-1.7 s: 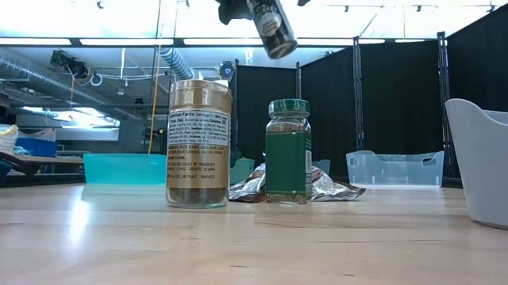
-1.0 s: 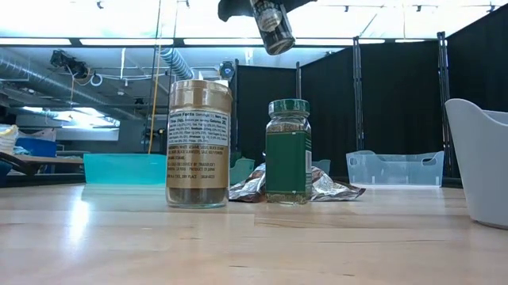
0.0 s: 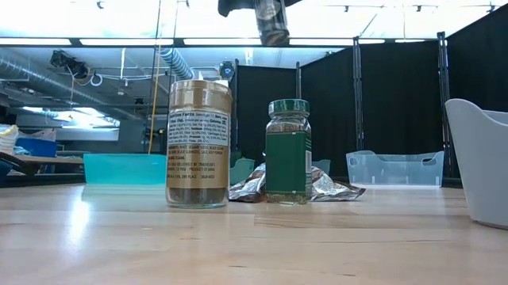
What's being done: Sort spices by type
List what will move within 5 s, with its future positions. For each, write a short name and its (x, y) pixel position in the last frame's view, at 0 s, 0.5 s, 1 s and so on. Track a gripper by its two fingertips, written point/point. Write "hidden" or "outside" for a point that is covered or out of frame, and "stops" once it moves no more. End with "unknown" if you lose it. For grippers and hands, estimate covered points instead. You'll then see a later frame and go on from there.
gold-lidded seasoning jar: (270, 9) (264, 3) (265, 1) (264, 3) (253, 8) (246, 8) (244, 6) (232, 12) (217, 25) (201, 44) (207, 42)
robot's left gripper: (270, 1)/outside outside outside outside (266, 0)/outside (263, 4)/outside outside (259, 2)/outside (239, 18)/outside (227, 44)/(213, 23) (229, 35)/(215, 10)
robot's right gripper: (270, 3)/(273, 14) outside/(268, 10) outside/(275, 5) outside outside outside outside (260, 9)/outside (251, 7)/outside (230, 12)/outside (223, 10)/outside

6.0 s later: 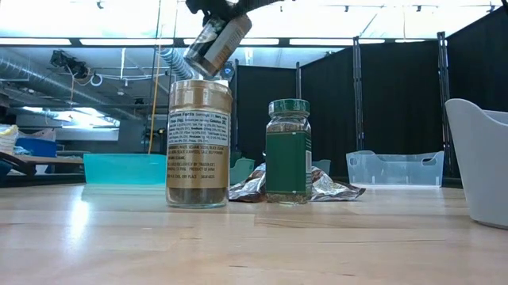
gold-lidded seasoning jar: (218, 40) (222, 38) (222, 34) (221, 32) (219, 30) (222, 34) (225, 39) (230, 47) (240, 58) (264, 78) (295, 105)
robot's left gripper: (240, 34)/(230, 14) (245, 31)/(236, 12) (246, 26)/(234, 6) (244, 20)/outside (244, 20)/outside (246, 28)/(233, 6) (244, 38)/(235, 18) (232, 36)/(224, 18) (218, 50)/(213, 37) (206, 44)/(207, 30) (186, 26)/(190, 12)
robot's right gripper: (229, 23)/(222, 8) (245, 38)/(239, 26) (235, 27)/(227, 14) (232, 21)/(222, 11) (230, 19)/(222, 11) (232, 21)/(224, 14) (234, 28)/(227, 20) (236, 33)/(229, 26) (244, 42)/(238, 40) (267, 64)/(261, 62) (295, 92)/(290, 92)

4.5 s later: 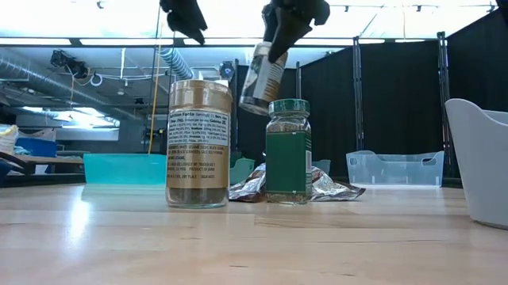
gold-lidded seasoning jar: (264, 78) (295, 105) (343, 112) (364, 125) (369, 141) (373, 158) stops
robot's left gripper: (206, 44)/(207, 30) (186, 26)/(190, 12) (180, 36)/(185, 23) (191, 31)/(198, 18) (190, 32)/(198, 18) (190, 31)/(199, 17) (190, 32)/(199, 17) (194, 26)/(199, 7) (187, 29)/(188, 8) (164, 21)/outside (152, 37)/(129, 7)
robot's right gripper: (267, 64)/(261, 62) (295, 92)/(290, 92) (331, 100)/(331, 100) (363, 122)/(365, 119) (366, 145)/(368, 140) (371, 154)/(372, 149) (377, 151)/(377, 142) (337, 92)/(337, 98) outside/(273, 29) outside/(222, 14) (179, 18)/(189, 55)

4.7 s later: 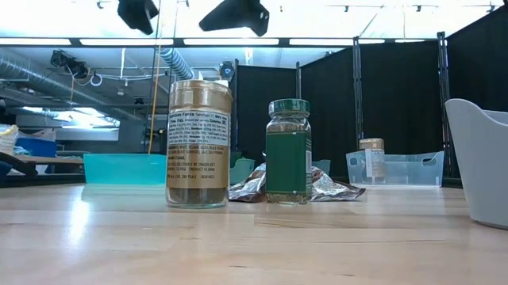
gold-lidded seasoning jar: (198, 144) (198, 144) (198, 144) (198, 144) (198, 144) (201, 139) (213, 113) (262, 55) (311, 66) (359, 95) (407, 123)
robot's left gripper: (153, 31)/(128, 0) (160, 31)/outside (164, 33)/(149, 3) (164, 33)/(149, 3) (164, 33)/(150, 4) (164, 34)/(151, 5) (165, 35)/(153, 9) (171, 31)/(162, 5) (182, 24)/(177, 0) (189, 16)/outside (201, 15)/outside
robot's right gripper: outside/(201, 32) (191, 43)/(194, 75) (193, 59)/(190, 79) (184, 70)/(183, 90) (183, 95)/(184, 109) (180, 118)/(184, 129) (194, 106)/(200, 120) (241, 32)/(246, 47) (327, 38)/(337, 41) (378, 73)/(391, 70) (395, 118)/(412, 115)

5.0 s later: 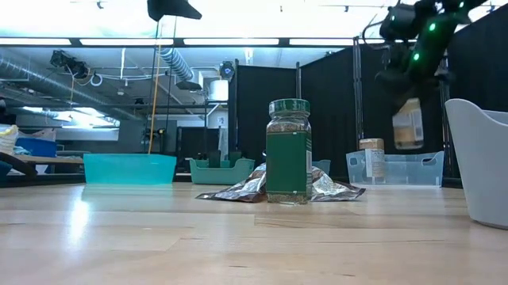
gold-lidded seasoning jar: (407, 123) (404, 135) (400, 147) (397, 155) (395, 161) stops
green-lidded herb jar: (288, 152) (288, 152) (288, 152) (288, 152) (288, 152) (288, 152) (288, 152) (288, 152) (288, 152) (288, 152) (286, 132)
robot's left gripper: (201, 15)/outside (204, 22)/(211, 1) (204, 22)/(211, 1) (204, 22)/(211, 1) (204, 22)/(211, 1) (204, 22)/(211, 1) (203, 19)/outside (199, 16)/outside (197, 17)/outside (194, 21)/(197, 1) (195, 20)/outside
robot's right gripper: (395, 118)/(412, 115) (384, 137)/(404, 136) (383, 145)/(404, 144) (384, 148)/(406, 146) (381, 145)/(403, 144) (348, 80)/(360, 85) (308, 11)/(306, 29) (273, 52)/(269, 78) (272, 86)/(269, 109) (272, 149)/(275, 159) (269, 146)/(276, 154)

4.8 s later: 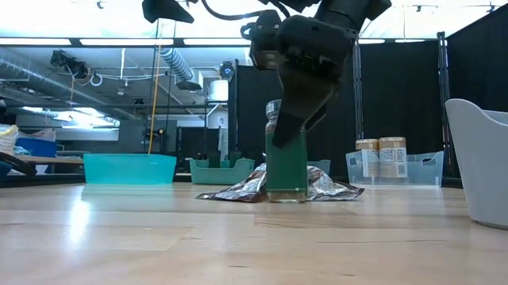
green-lidded herb jar: (287, 151) (286, 103) (294, 103) (309, 136) (312, 141) (314, 147) (312, 156) (311, 162) stops
robot's left gripper: (195, 20)/(197, 0) (195, 19)/outside (197, 17)/outside (198, 16)/outside (196, 18)/outside (198, 21)/(207, 2) (200, 23)/(209, 3) (201, 22)/(210, 1) outside outside outside
robot's right gripper: (273, 153)/(278, 158) (259, 102)/(268, 114) (297, 86)/(308, 90) (301, 134)/(314, 135) (306, 147)/(320, 148) (307, 147)/(322, 148) (299, 142)/(314, 145) (278, 54)/(286, 62) outside outside outside

